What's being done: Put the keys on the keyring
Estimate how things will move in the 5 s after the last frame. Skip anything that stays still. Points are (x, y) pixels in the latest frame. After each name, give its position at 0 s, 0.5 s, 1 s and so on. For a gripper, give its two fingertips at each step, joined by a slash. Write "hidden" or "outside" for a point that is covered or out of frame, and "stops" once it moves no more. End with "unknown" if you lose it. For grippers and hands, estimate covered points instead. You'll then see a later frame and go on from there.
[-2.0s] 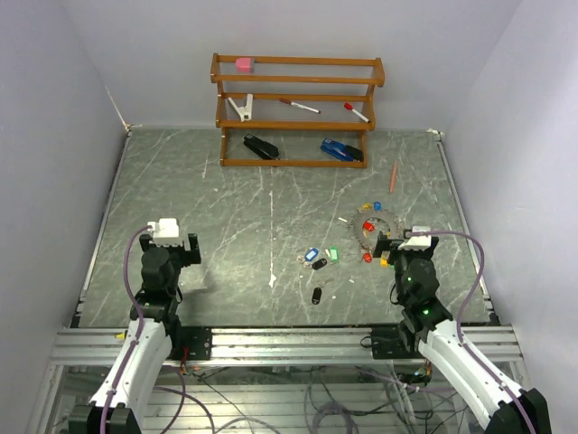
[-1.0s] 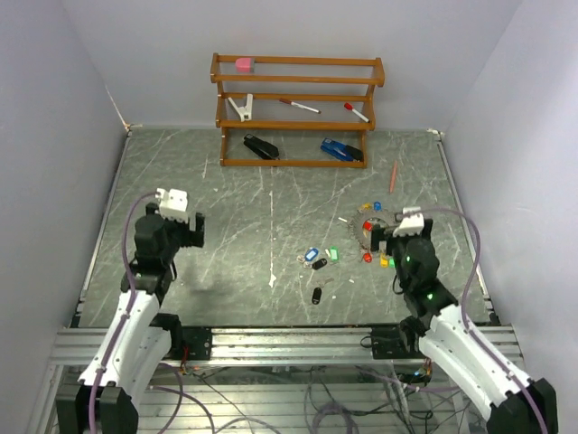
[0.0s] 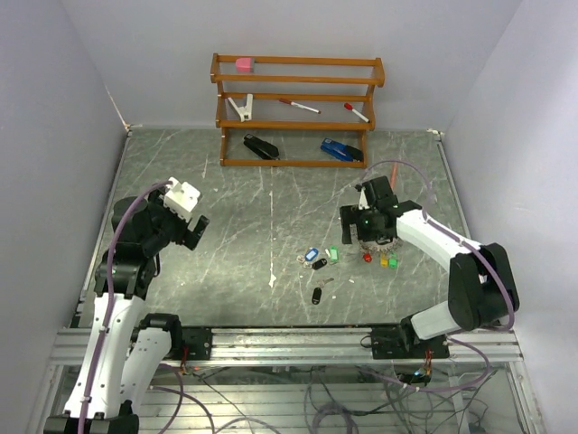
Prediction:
large metal keyring with tagged keys: (376, 232) (376, 232) (366, 231) (359, 227) (335, 203) (296, 183) (252, 219) (224, 253) stops
robot's left gripper: (175, 201)/(203, 221) (176, 202)/(204, 222) (175, 203)/(203, 222) (173, 200)/(201, 219) (173, 201)/(201, 219) (175, 185)/(206, 197) (181, 204)/(211, 216) (155, 207)/(189, 215) (144, 212)/(180, 220) (163, 208)/(193, 221) (163, 207)/(193, 220)
robot's right gripper: (343, 240)/(371, 238) (344, 238)/(369, 238) (334, 225)/(350, 227) (337, 221)/(341, 226) (339, 191)/(339, 195) (289, 175)/(289, 176) (252, 203)/(254, 203) (241, 233)/(250, 230) (237, 246)/(251, 239) (243, 244)/(253, 239) (245, 242)/(247, 241)

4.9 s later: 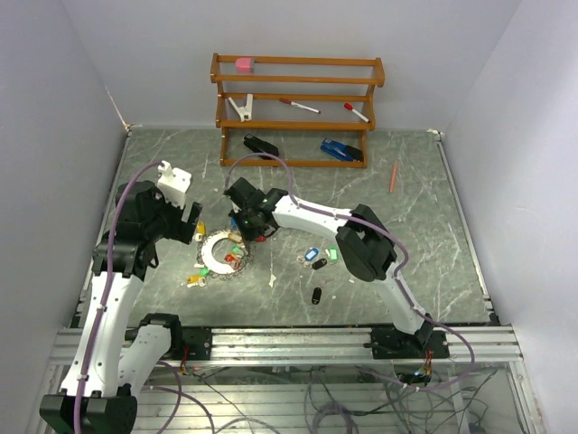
large metal keyring with tagged keys: (223, 252) (223, 248) (223, 246) (222, 245) (222, 245) (222, 245) (221, 244) (221, 245) (222, 243) (231, 239) (241, 230)
robot's left gripper: (162, 207)/(193, 220) (164, 208)/(194, 221) (164, 208)/(194, 221) (165, 208)/(195, 222) (166, 209)/(196, 223) (166, 209)/(196, 223) (166, 209)/(196, 223) (166, 209)/(196, 223) (167, 209)/(196, 223) (174, 200)/(203, 214) (202, 192)/(226, 207)
robot's right gripper: (245, 242)/(247, 241) (235, 221)/(238, 220) (238, 232)/(247, 226) (255, 245)/(260, 241) (249, 243)/(253, 240) (247, 241)/(248, 240) (246, 243)/(247, 242) (245, 246)/(247, 244) (246, 247)/(249, 245) (249, 237)/(250, 237) (244, 205)/(245, 205)

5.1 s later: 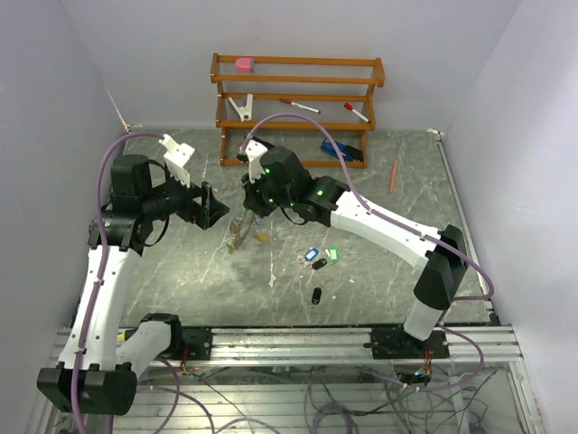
robot's left gripper: (204, 192)/(227, 207) (215, 199)/(235, 216) (227, 200)/(244, 219) (233, 207)/(239, 215) (237, 208)/(240, 213) (240, 213)/(241, 217) (239, 220)/(239, 220) (240, 217)/(240, 217) (240, 211)/(240, 211) stops
robot's right gripper: (245, 204)/(246, 203) (241, 202)/(242, 201) (228, 204)/(229, 204) (226, 207)/(226, 206) (230, 205)/(231, 205) (234, 208)/(236, 207) (258, 183)/(262, 180) (255, 221)/(257, 218) (252, 225)/(255, 221) (240, 223)/(242, 220) (240, 221)/(241, 220)

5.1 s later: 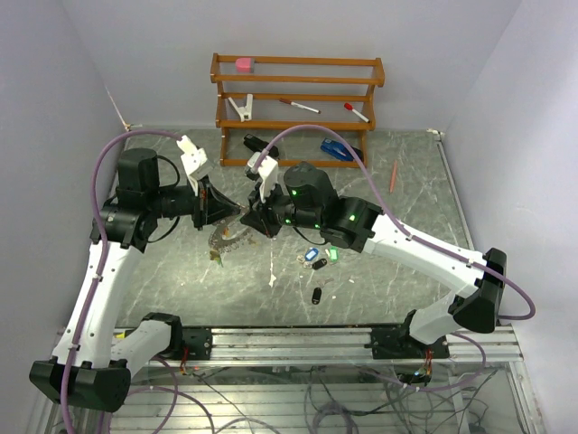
large metal keyring with tagged keys: (232, 231) (232, 231) (232, 231) (233, 231) (233, 231) (237, 233) (241, 237) (245, 242) (249, 246) (245, 259) (257, 274)
robot's left gripper: (240, 209)/(240, 209) (240, 209)/(240, 209) (240, 210)/(240, 210) (240, 210)/(240, 210) (240, 210)/(240, 210) (238, 207)/(240, 211) (239, 205)/(243, 216) (243, 211)/(245, 225) (246, 222)/(246, 226) (247, 228)/(247, 238) (243, 244)/(242, 254)
robot's right gripper: (241, 220)/(242, 218) (240, 216)/(240, 215) (239, 223)/(246, 212) (247, 219)/(255, 207) (241, 216)/(244, 211) (241, 213)/(242, 212) (245, 218)/(246, 216) (244, 221)/(244, 220) (244, 226)/(245, 224) (244, 236)/(244, 235) (255, 252)/(255, 251)

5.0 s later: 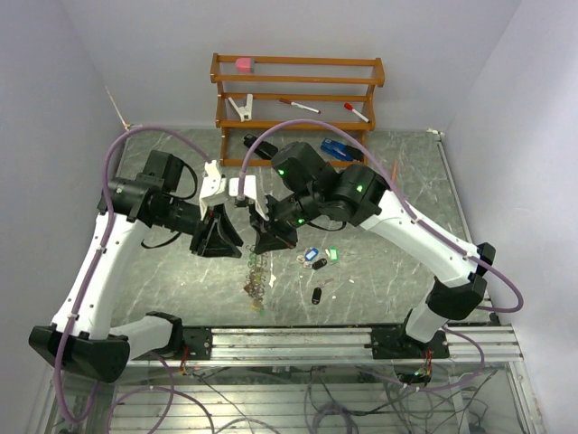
robot's left gripper: (243, 243)/(242, 254) (241, 246)/(240, 257) (242, 247)/(240, 259) (243, 250)/(241, 264) (243, 248)/(241, 262) (245, 243)/(244, 253) (246, 246)/(245, 253) (247, 252)/(245, 259) stops

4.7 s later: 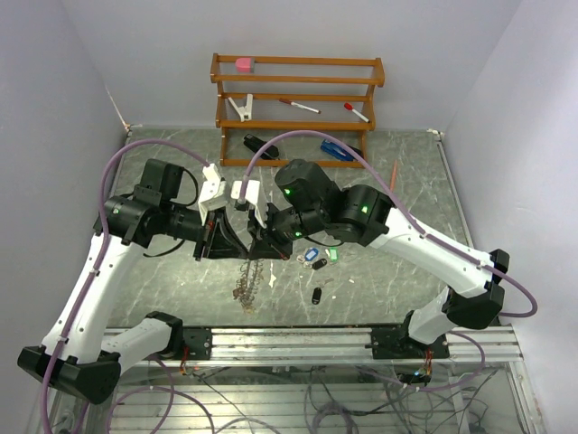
large metal keyring with tagged keys: (251, 277) (250, 275) (251, 272) (253, 271) (258, 258) (262, 238) (263, 226) (264, 224) (262, 226) stops
robot's left gripper: (249, 254)/(249, 254) (249, 254)/(249, 254) (251, 251)/(251, 251) (253, 253)/(253, 253) (256, 241)/(256, 241) (255, 223)/(255, 223) (258, 206)/(258, 206) stops
robot's right gripper: (248, 257)/(248, 256) (247, 257)/(248, 255) (245, 255)/(248, 240) (277, 232)/(286, 212) (316, 232)/(326, 226) (326, 255)/(337, 251) (339, 259)/(346, 258) (336, 259)/(341, 258) (336, 260)/(338, 260) (338, 257)/(339, 257) (337, 241)/(340, 241)

